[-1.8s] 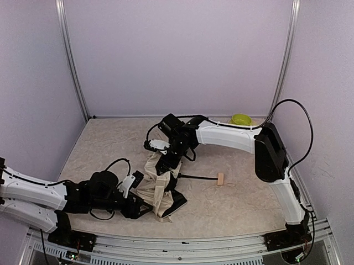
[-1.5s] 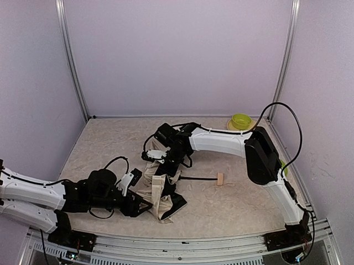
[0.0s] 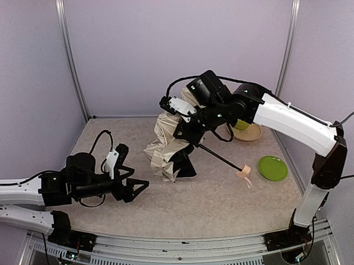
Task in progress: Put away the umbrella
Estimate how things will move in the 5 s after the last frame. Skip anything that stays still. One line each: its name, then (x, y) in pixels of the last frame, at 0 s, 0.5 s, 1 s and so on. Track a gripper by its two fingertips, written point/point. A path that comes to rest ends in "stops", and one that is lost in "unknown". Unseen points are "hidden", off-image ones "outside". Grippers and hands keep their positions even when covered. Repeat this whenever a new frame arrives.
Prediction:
beige and black folding umbrella: (178, 141) (181, 138) (185, 135) (190, 131) (192, 134) (184, 167) (180, 186) (178, 199) (178, 206) stops
robot's left gripper: (134, 171)/(148, 183) (160, 180)/(166, 204) (173, 177)/(179, 197) (189, 193)/(190, 199) (161, 172)/(161, 172) (165, 162)/(165, 163) (171, 159)/(171, 159) (166, 174)/(166, 175) (163, 154)/(165, 158) (130, 123)/(151, 133) (164, 168)/(178, 192)
robot's right gripper: (176, 135)/(177, 133) (181, 133)/(183, 130) (181, 131)/(182, 129) (181, 128)/(182, 126) (191, 129)/(191, 126) (178, 192)/(177, 190) (175, 210)/(175, 209) (171, 220)/(170, 219) (172, 226)/(172, 224) (172, 225)/(172, 224) (171, 221)/(171, 221)

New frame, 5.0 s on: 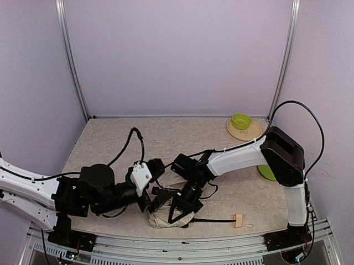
beige and black folding umbrella: (178, 206) (178, 206) (178, 206) (183, 207) (188, 208) (190, 207) (189, 203) (189, 203) (188, 202) (188, 199) (192, 200)
robot's left gripper: (164, 168)/(178, 192) (161, 200)/(161, 227) (168, 206)/(165, 228) (173, 210)/(171, 222) (176, 217)/(173, 227) (174, 216)/(174, 224) (172, 214)/(173, 223) (173, 215)/(174, 222) (172, 214)/(173, 222) (153, 177)/(161, 189) (157, 190)/(160, 214)
robot's right gripper: (171, 221)/(171, 221) (170, 220)/(170, 219) (171, 219)/(171, 218) (176, 219)/(177, 215) (192, 193)/(195, 186) (203, 196)/(206, 180) (192, 235)/(190, 215) (190, 226)/(188, 207) (188, 220)/(187, 214) (185, 221)/(185, 215) (186, 216)/(187, 211)

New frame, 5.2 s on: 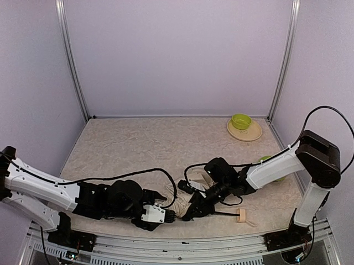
beige and black folding umbrella: (194, 200) (193, 199) (198, 195) (197, 194) (195, 195) (194, 197) (192, 197) (185, 196) (178, 195) (177, 196) (179, 198)
robot's left gripper: (165, 199)/(163, 221) (178, 203)/(174, 215) (187, 205)/(185, 215) (186, 203)/(186, 211) (186, 204)/(186, 211) (186, 206)/(186, 213) (184, 206)/(185, 212) (177, 202)/(179, 206) (172, 196)/(176, 201) (172, 196)/(176, 201) (182, 195)/(185, 201)
robot's right gripper: (186, 216)/(187, 212) (186, 216)/(185, 213) (197, 204)/(198, 198) (213, 185)/(217, 175) (198, 225)/(197, 200) (191, 212)/(190, 203) (215, 210)/(215, 203) (195, 200)/(202, 194) (178, 206)/(185, 201) (181, 205)/(183, 204) (197, 200)/(197, 200)

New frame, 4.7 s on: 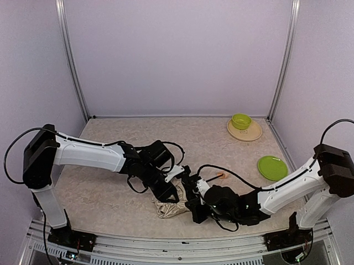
beige and black folding umbrella: (178, 197) (179, 199) (179, 200) (177, 198) (177, 192) (178, 176) (175, 170) (173, 164) (176, 166) (183, 175) (184, 200)
robot's left gripper: (173, 196)/(177, 201) (177, 198)/(179, 205) (173, 201)/(176, 207) (174, 201)/(176, 207) (167, 185)/(171, 192) (166, 174)/(171, 181) (161, 164)/(166, 171) (162, 160)/(167, 166) (159, 160)/(162, 167) (171, 185)/(171, 194) (177, 212)/(177, 220)
robot's right gripper: (186, 204)/(187, 203) (197, 198)/(199, 198) (186, 207)/(190, 196) (187, 213)/(185, 194) (198, 202)/(200, 192) (173, 204)/(180, 196) (162, 201)/(167, 190) (167, 196)/(167, 195) (179, 187)/(179, 187) (176, 177)/(176, 177) (181, 198)/(181, 196)

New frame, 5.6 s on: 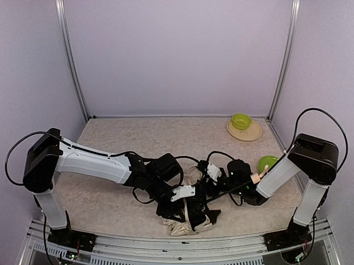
beige and black folding umbrella: (192, 209) (182, 186) (171, 162) (166, 154) (171, 171) (175, 188) (180, 178) (186, 144) (187, 130) (186, 116) (184, 111)
robot's left gripper: (183, 215)/(182, 222) (184, 215)/(184, 222) (162, 143)/(167, 150) (150, 154)/(154, 161) (167, 196)/(168, 204) (168, 199)/(169, 207) (166, 182)/(171, 201) (145, 137)/(152, 152) (165, 162)/(165, 180) (163, 161)/(165, 186) (174, 172)/(177, 193)
robot's right gripper: (195, 183)/(201, 174) (207, 171)/(215, 163) (214, 167)/(222, 159) (216, 156)/(224, 146) (202, 173)/(206, 157) (199, 209)/(201, 194) (197, 201)/(197, 200) (213, 144)/(213, 142) (215, 134)/(216, 132) (217, 117)/(218, 116) (217, 114)/(217, 113)

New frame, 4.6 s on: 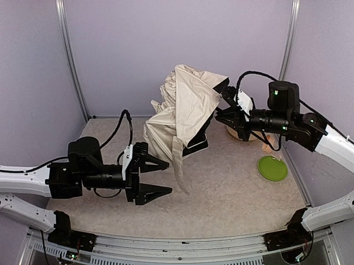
beige and black folding umbrella: (185, 113) (184, 110) (185, 108) (186, 107) (195, 106) (192, 129) (189, 153) (187, 173) (181, 191) stops
robot's left gripper: (168, 165)/(171, 189) (174, 171)/(177, 192) (182, 182)/(183, 193) (188, 190)/(188, 190) (158, 182)/(158, 182) (169, 153)/(169, 153) (181, 127)/(181, 127) (180, 150)/(180, 150) (169, 172)/(169, 172) (181, 162)/(182, 166) (159, 129)/(171, 147)
robot's right gripper: (217, 116)/(218, 115) (216, 115)/(217, 113) (217, 112)/(218, 110) (218, 111)/(218, 109) (229, 107)/(230, 105) (228, 139)/(227, 137) (219, 194)/(218, 192) (202, 204)/(202, 203) (198, 211)/(198, 210) stops

